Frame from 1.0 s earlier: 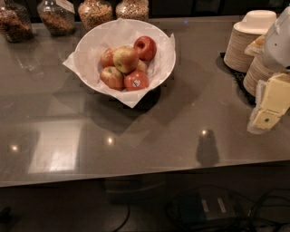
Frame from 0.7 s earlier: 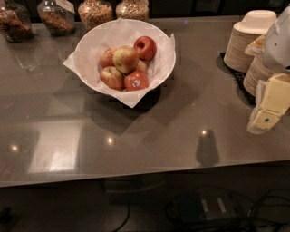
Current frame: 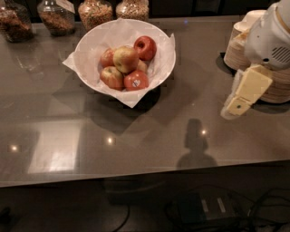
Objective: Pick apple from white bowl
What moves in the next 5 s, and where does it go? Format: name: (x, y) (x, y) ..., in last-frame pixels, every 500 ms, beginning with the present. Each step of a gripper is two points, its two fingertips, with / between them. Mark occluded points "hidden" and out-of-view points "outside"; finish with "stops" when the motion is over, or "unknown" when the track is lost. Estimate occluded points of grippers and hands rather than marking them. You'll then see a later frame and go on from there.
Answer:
robot gripper with yellow fingers: (227, 116)/(232, 44) (196, 100)/(211, 39) (159, 82)/(181, 30) (138, 70)/(162, 25) (123, 61)/(146, 22) (120, 63)/(144, 24) (115, 69)/(140, 33) (112, 70)/(134, 39) (111, 71)/(132, 43) (114, 71)/(132, 45) (116, 69)/(130, 47)

